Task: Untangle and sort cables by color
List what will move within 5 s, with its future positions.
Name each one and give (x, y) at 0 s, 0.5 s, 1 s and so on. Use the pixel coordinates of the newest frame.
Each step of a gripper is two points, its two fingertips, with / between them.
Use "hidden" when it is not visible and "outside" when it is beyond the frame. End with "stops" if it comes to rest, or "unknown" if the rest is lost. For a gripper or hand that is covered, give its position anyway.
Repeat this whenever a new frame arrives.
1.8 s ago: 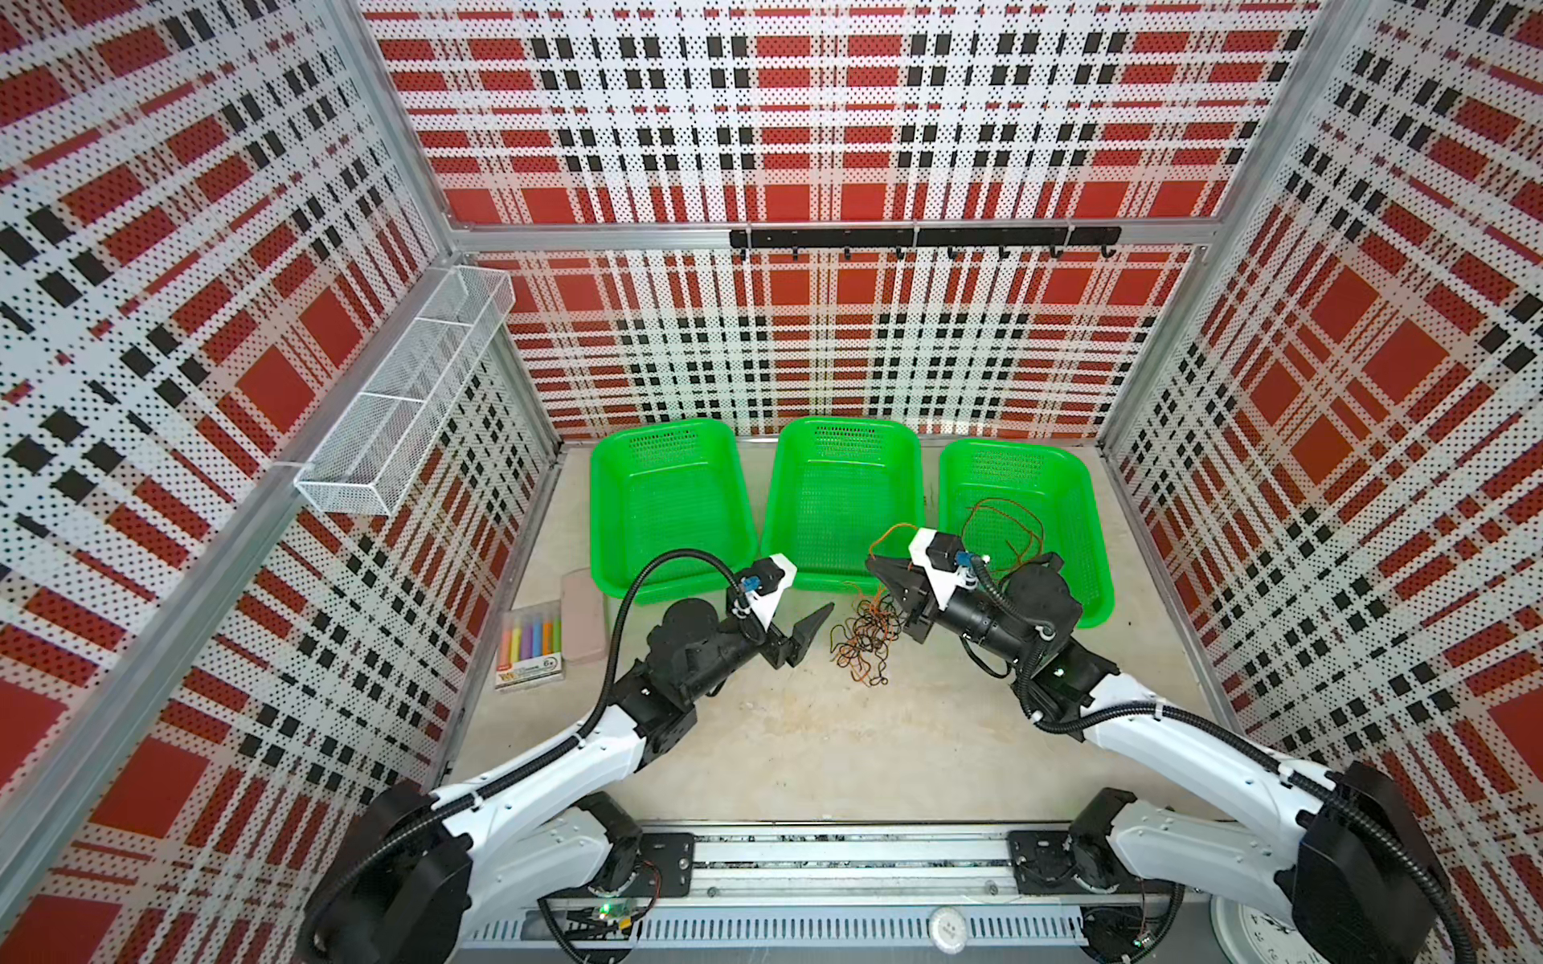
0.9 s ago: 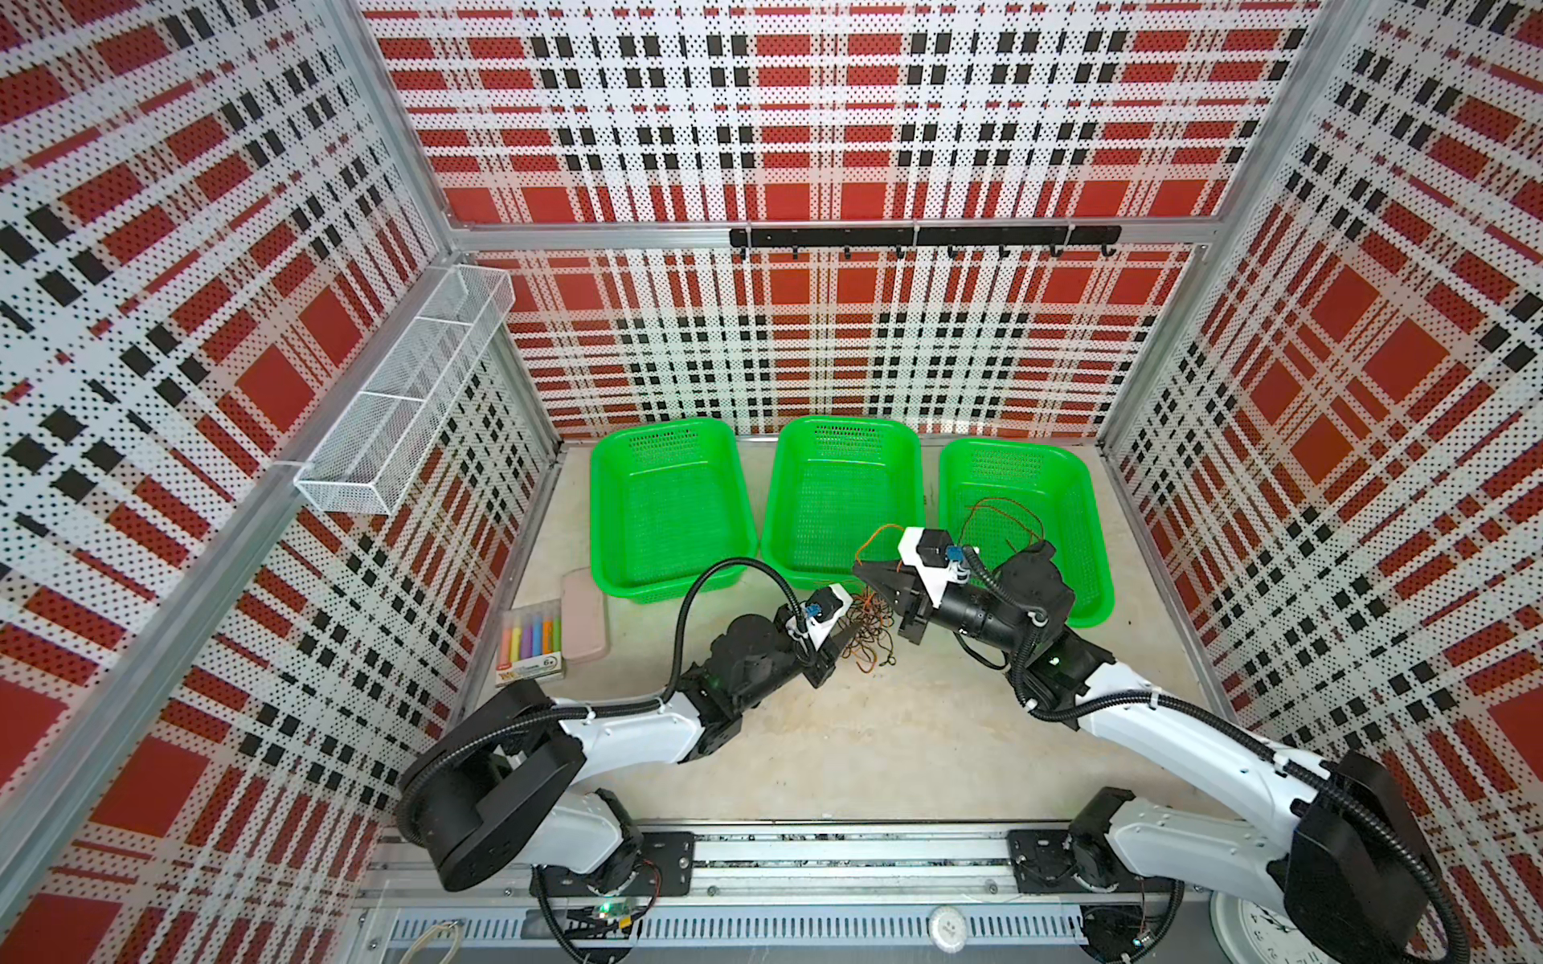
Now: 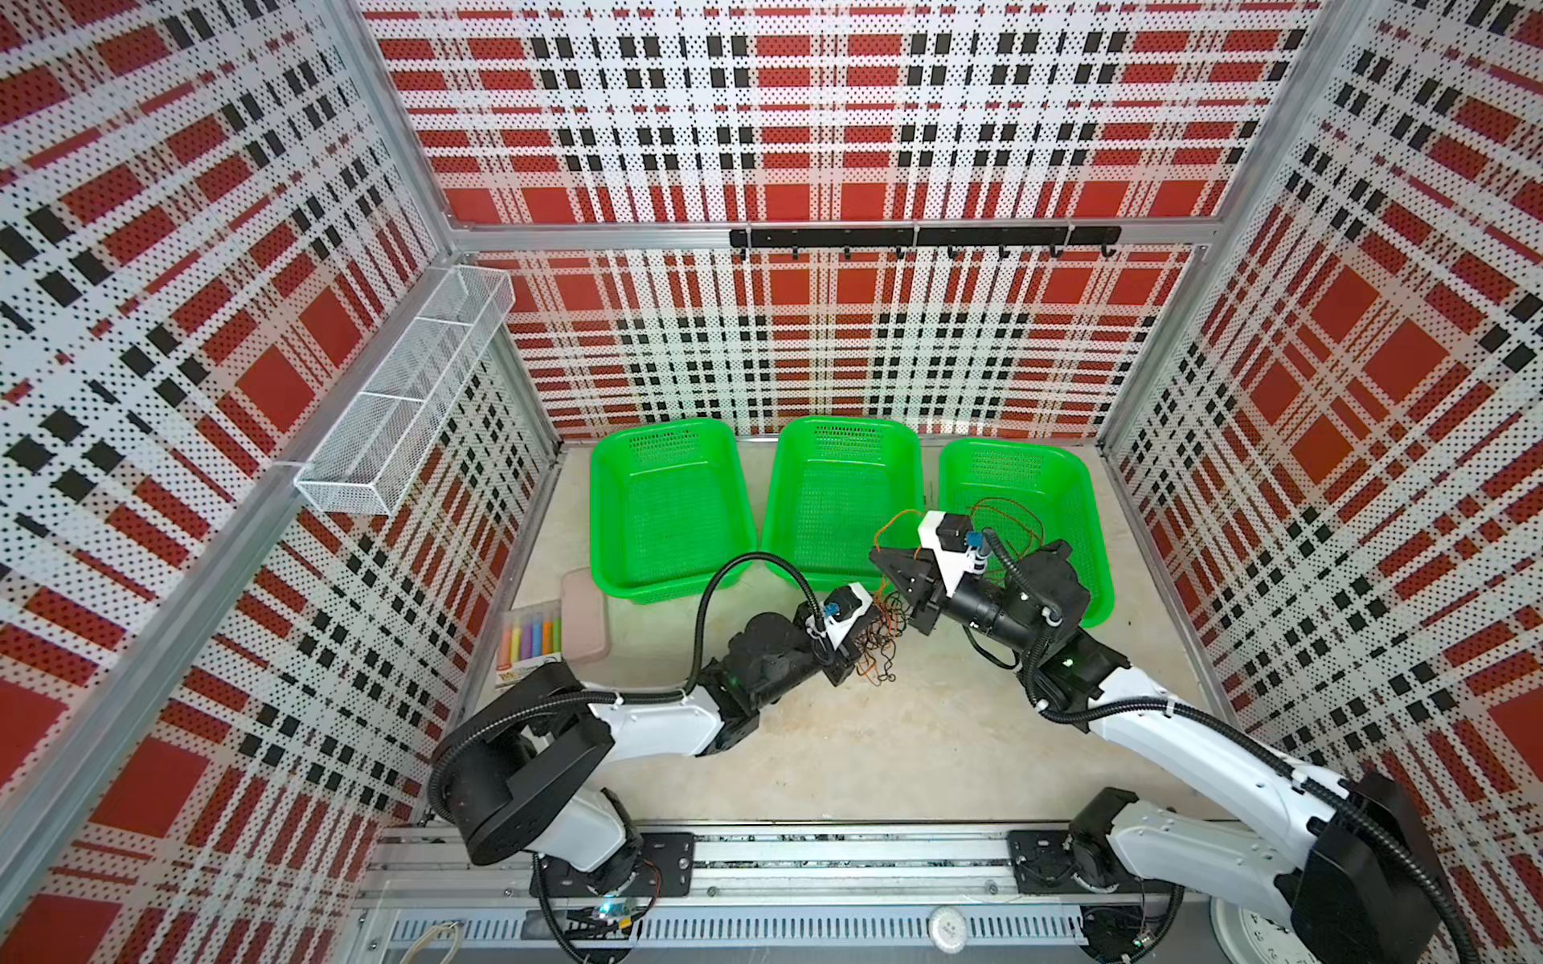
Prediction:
tangled cable bundle: (875, 636) (868, 632) (860, 629) (853, 629) (854, 628) (875, 628) (896, 624) stops
orange cable: (885, 578) (900, 559) (917, 545) (928, 540) (952, 496) (973, 458) (938, 505) (927, 519) (936, 518) (943, 518) (923, 521)
robot's left gripper: (875, 612)/(876, 613) (856, 624)/(857, 625) (827, 627)/(828, 628) (818, 629)/(819, 630) (802, 630)/(803, 631) (800, 637)/(803, 639) (818, 595)/(858, 633) (894, 551)/(932, 597) (941, 569)/(947, 577) (917, 545)/(918, 546) (890, 546)/(936, 602)
robot's right gripper: (873, 552)/(874, 551) (926, 480)/(928, 479) (985, 428)/(986, 427) (980, 427)/(981, 426) (1013, 361)/(1015, 360) (1000, 330)/(1001, 329) (930, 429)/(931, 428) (926, 443)/(927, 442) (938, 437)/(939, 436) (949, 446)/(950, 445) (919, 451)/(920, 450)

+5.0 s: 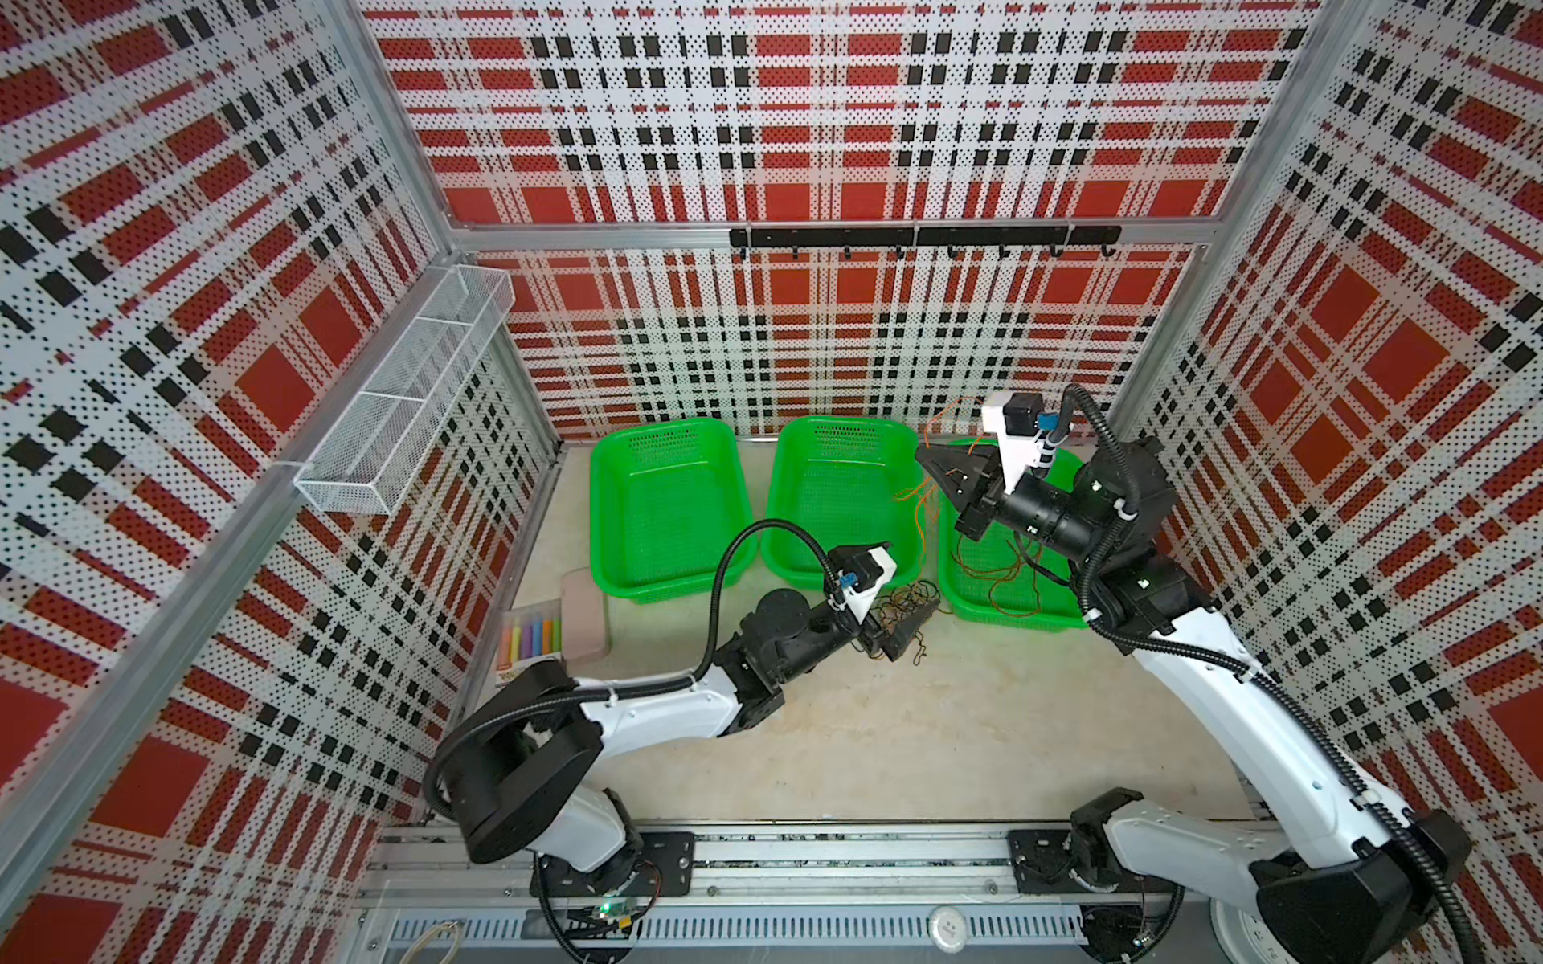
tangled cable bundle: (902, 617) (899, 620) (885, 636) (866, 649) (862, 637) (864, 644) (862, 655) (853, 650) (857, 644) (862, 654) (858, 657)
orange cable: (923, 521) (934, 519) (920, 532) (891, 549) (888, 549) (887, 556) (897, 558) (900, 542) (886, 509) (868, 488) (863, 479)
orange cable: (899, 617) (898, 620) (885, 636) (866, 649) (862, 637) (864, 644) (862, 655) (853, 650) (856, 644) (860, 655) (857, 658)
robot's left gripper: (890, 546)/(936, 602) (935, 551)/(946, 563) (921, 536)/(922, 538) (902, 513)/(904, 515) (893, 507)/(895, 508) (907, 520)/(909, 522) (921, 519)/(922, 521) (927, 507)/(929, 509) (899, 418)/(901, 419) (882, 339)/(884, 340) (890, 274)/(892, 276)
robot's right gripper: (919, 451)/(920, 450) (929, 445)/(930, 444) (955, 459)/(961, 455) (921, 529)/(948, 510) (900, 603)/(924, 578) (877, 633)/(904, 617) (864, 646)/(894, 623) (863, 632)/(868, 629) (869, 641)/(871, 640) (876, 667)/(878, 667) (879, 680)/(881, 679)

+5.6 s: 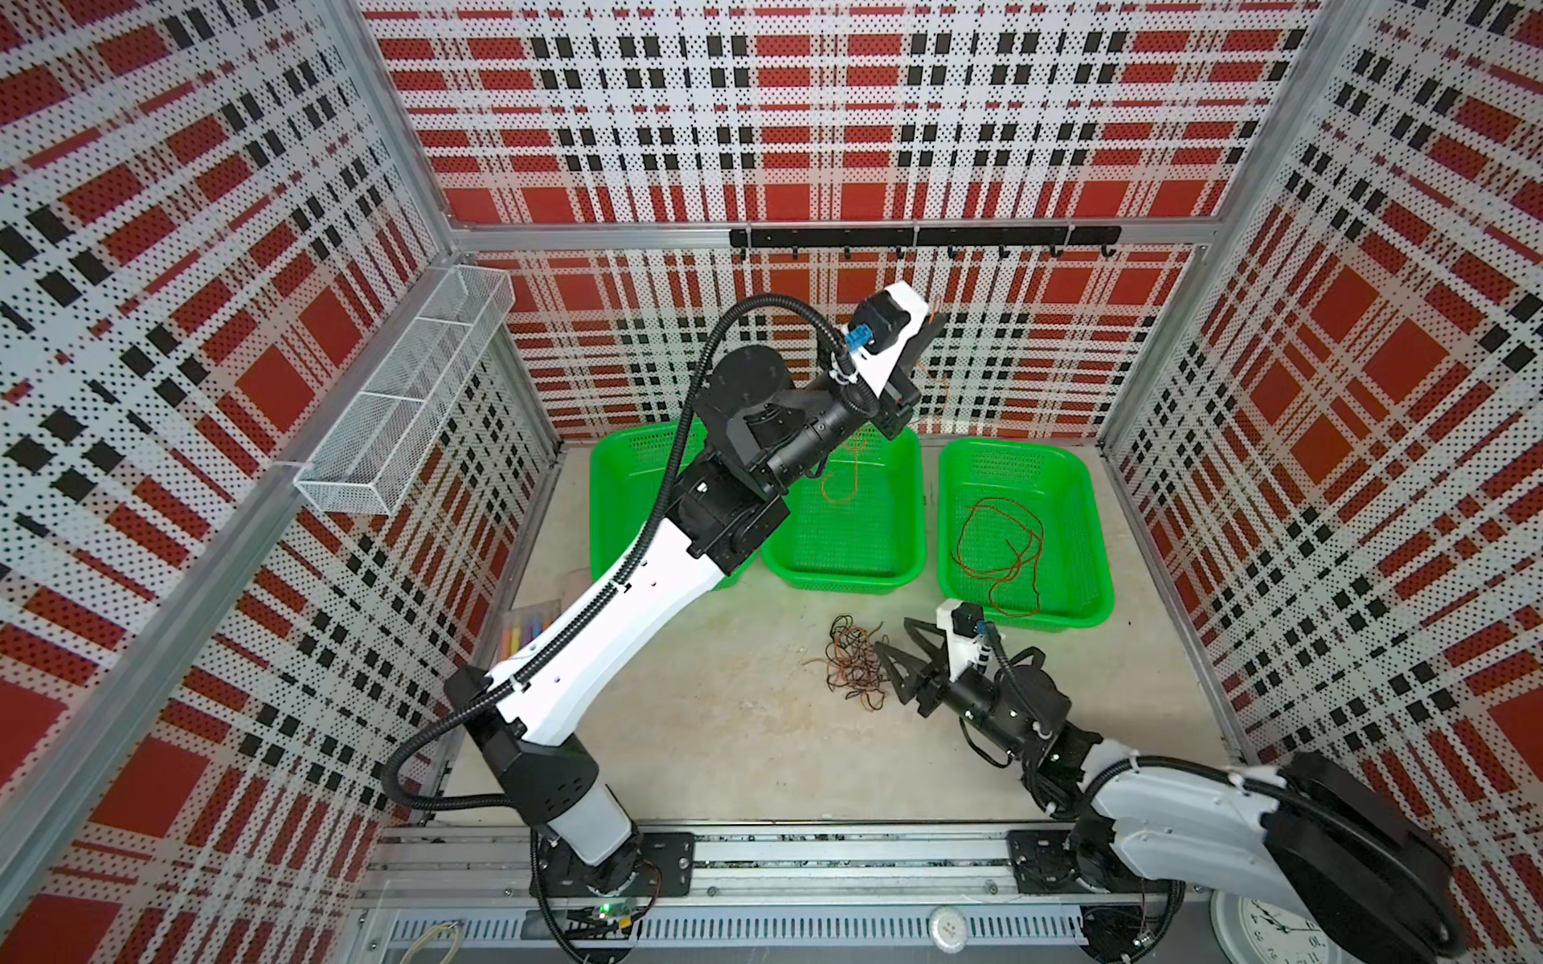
orange cable: (856, 468) (891, 490) (887, 484) (885, 476) (879, 477) (875, 475) (857, 495) (848, 510) (844, 517) (844, 525) (844, 534)
robot's left gripper: (936, 317)/(938, 319) (927, 332)/(929, 334) (914, 315)/(916, 317) (903, 270)/(905, 272) (903, 285)/(904, 286) (895, 298)/(896, 299) (864, 334)/(866, 335) (844, 393)/(861, 403) (819, 390)/(864, 418) (830, 405)/(861, 430) (831, 474)/(856, 501)
robot's right gripper: (877, 644)/(905, 623) (890, 602)/(929, 574) (919, 634)/(954, 612) (916, 644)/(960, 616) (918, 580)/(974, 558) (921, 542)/(984, 529) (916, 537)/(975, 523) (892, 518)/(943, 505) (890, 497)/(937, 488) (890, 486)/(934, 478) (886, 478)/(929, 469)

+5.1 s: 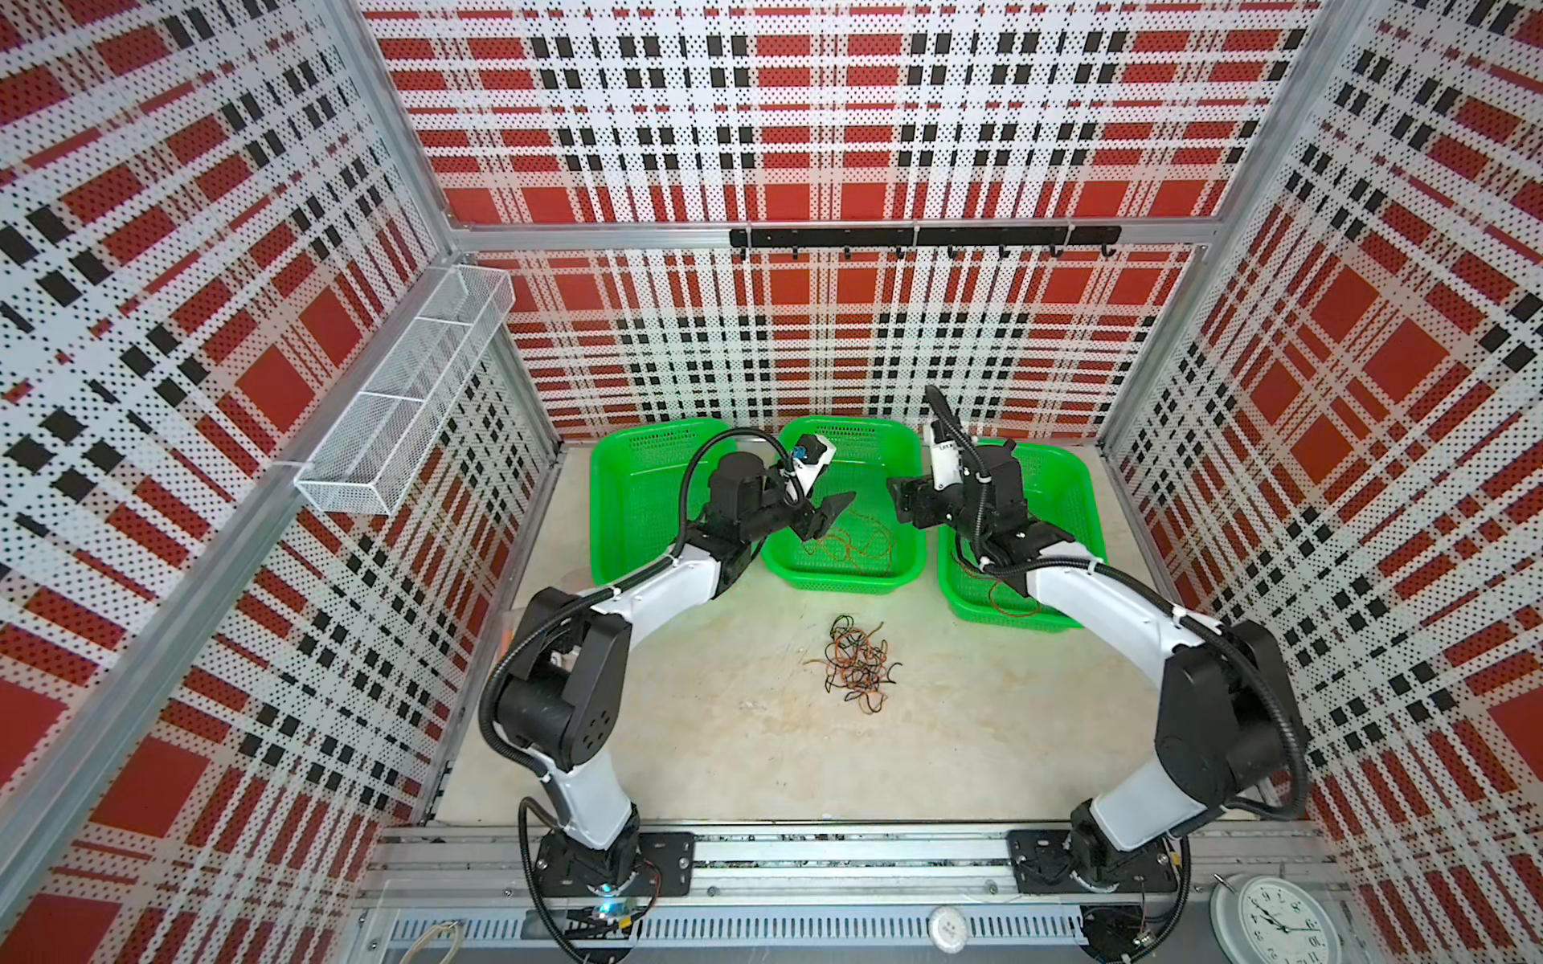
tangled cable bundle: (856, 663) (856, 663) (856, 663) (854, 663) (852, 661) (850, 648) (850, 633) (850, 627) (849, 630) (849, 633) (863, 623)
orange cable: (853, 665) (853, 665) (853, 665) (852, 665) (849, 663) (847, 651) (846, 636) (845, 630) (843, 632) (842, 633) (845, 614)
robot's left gripper: (829, 468)/(855, 496) (845, 537)/(860, 552) (799, 629)/(813, 637) (790, 646)/(820, 645) (779, 647)/(807, 634) (782, 640)/(804, 620) (788, 652)/(808, 629) (797, 647)/(808, 623) (807, 637)/(814, 617) (811, 623)/(811, 622) (800, 591)/(800, 590)
robot's right gripper: (889, 481)/(931, 471) (910, 560)/(933, 550) (869, 647)/(903, 628) (853, 659)/(890, 642) (849, 649)/(851, 648) (851, 636)/(853, 635) (855, 617)/(857, 616) (852, 613)/(854, 611) (850, 617)/(852, 616) (849, 620)/(850, 618) (873, 611)/(875, 609)

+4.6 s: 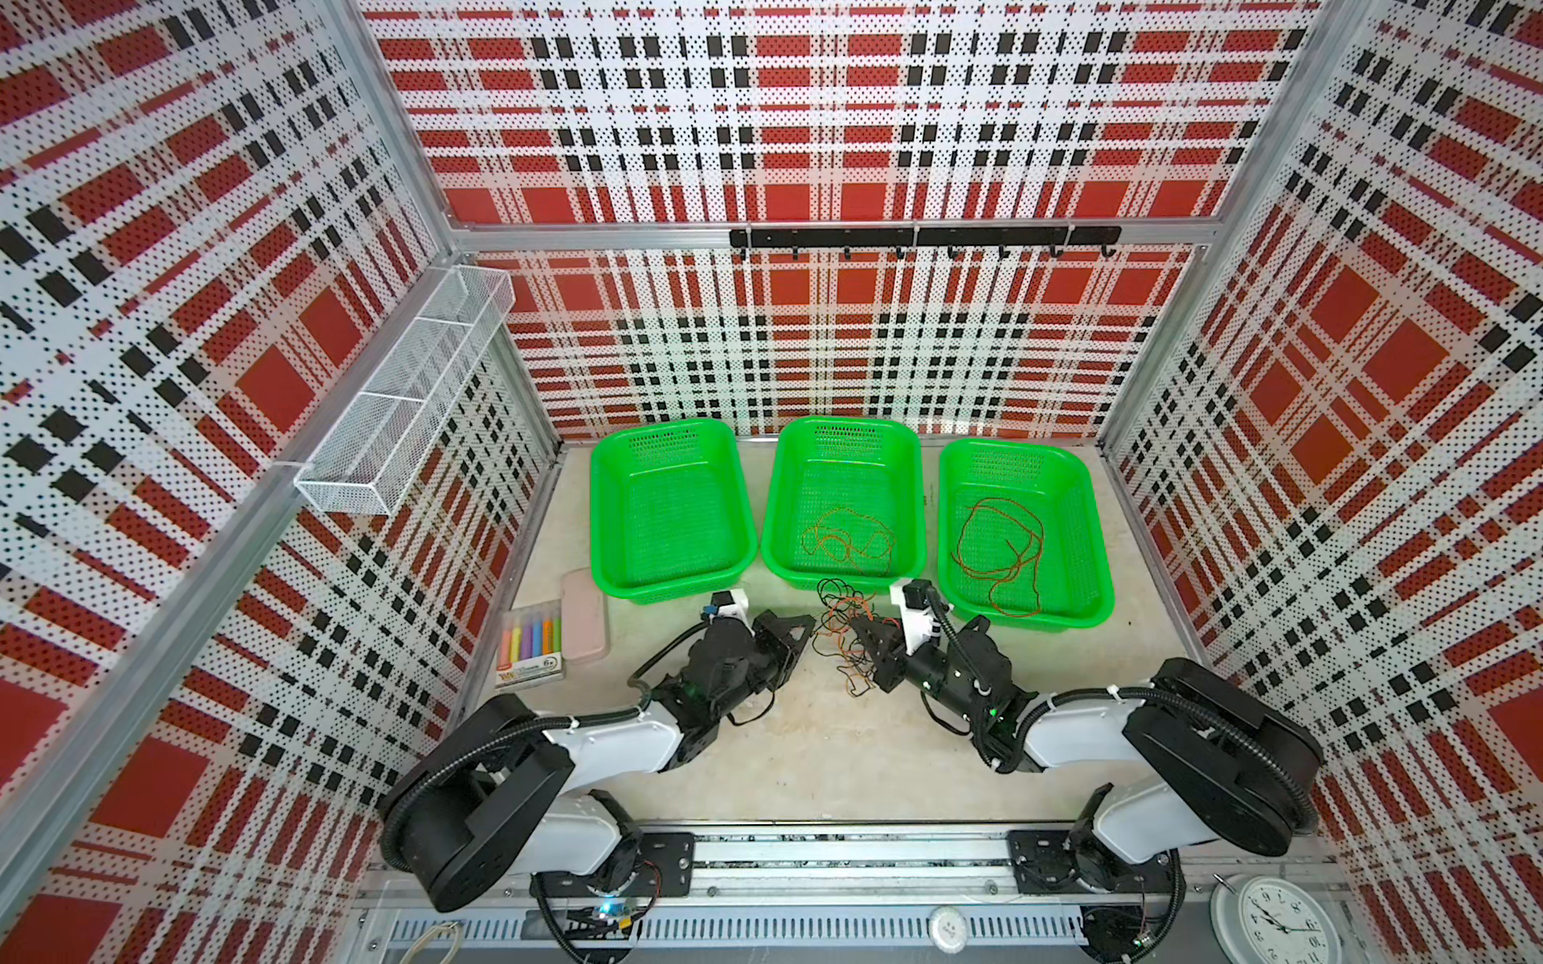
tangled cable bundle: (849, 634) (868, 619) (878, 653) (871, 651) (876, 657) (879, 664) (880, 658) (846, 634) stops
orange cable: (841, 634) (846, 607) (825, 554) (818, 531) (845, 516) (861, 518) (868, 516) (865, 511) (853, 525) stops
robot's left gripper: (810, 620)/(810, 619) (793, 582)/(793, 581) (732, 440)/(733, 439) (731, 390)/(732, 389) (794, 391)/(795, 390) (836, 396)/(837, 396) (834, 401)/(835, 401) (821, 480)/(822, 480) (847, 543)/(875, 571) (851, 555)/(883, 581) (875, 550)/(877, 551)
robot's right gripper: (853, 621)/(855, 620) (874, 610)/(876, 609) (880, 641)/(882, 640) (871, 629)/(875, 627) (871, 652)/(900, 630) (860, 621)/(891, 587) (865, 586)/(866, 585) (869, 512)/(870, 511) (862, 512)/(863, 511) (858, 514)/(859, 513) (875, 519)/(890, 505)

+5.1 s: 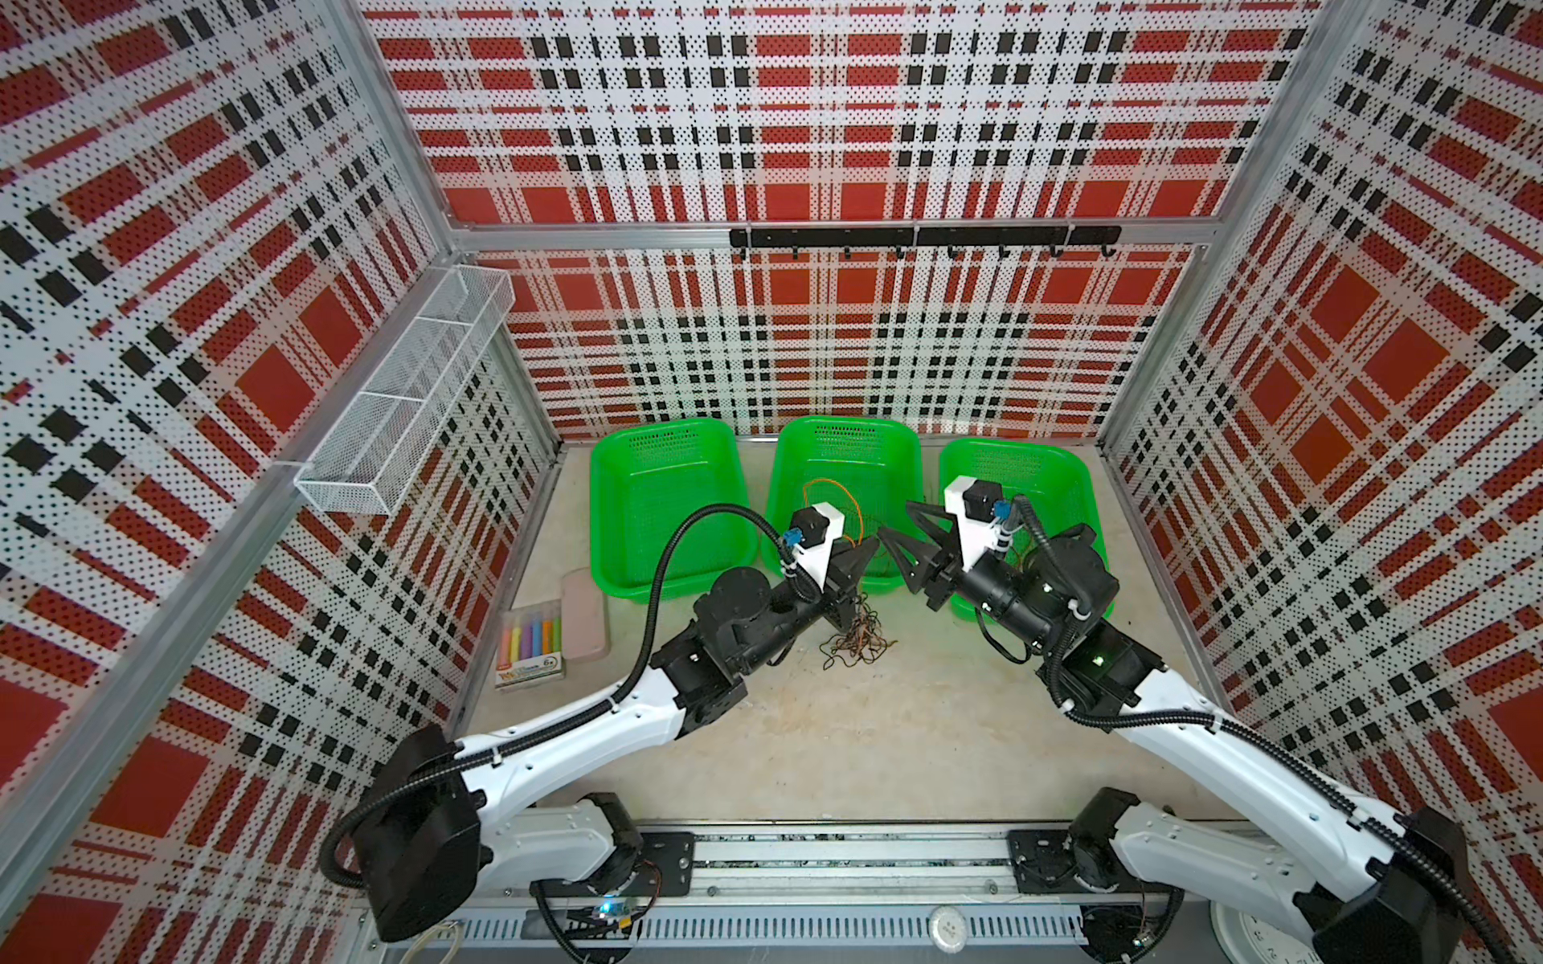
tangled cable bundle: (856, 634) (851, 639) (848, 654) (849, 655) (843, 648) (830, 639) (817, 631) (808, 635) (809, 639) (816, 647) (822, 653)
orange cable: (851, 535) (846, 518) (852, 511) (856, 508) (840, 494) (809, 473) (778, 452) (794, 459) (826, 463) (844, 454) (849, 443)
robot's left gripper: (876, 542)/(878, 543) (884, 505)/(885, 506) (892, 496)/(893, 498) (896, 504)/(897, 506) (862, 434)/(863, 436) (800, 376)/(802, 377) (771, 349)/(773, 351) (824, 380)/(826, 382) (869, 411)/(871, 412) (894, 424)/(896, 426) (880, 364)/(882, 366)
robot's right gripper: (880, 530)/(905, 508) (887, 615)/(914, 589) (874, 633)/(895, 606) (864, 631)/(868, 623) (886, 628)/(887, 627) (912, 648)/(913, 648) (917, 654)/(931, 648) (881, 611)/(909, 584) (833, 609)/(853, 574) (811, 606)/(823, 583) (828, 608)/(829, 607)

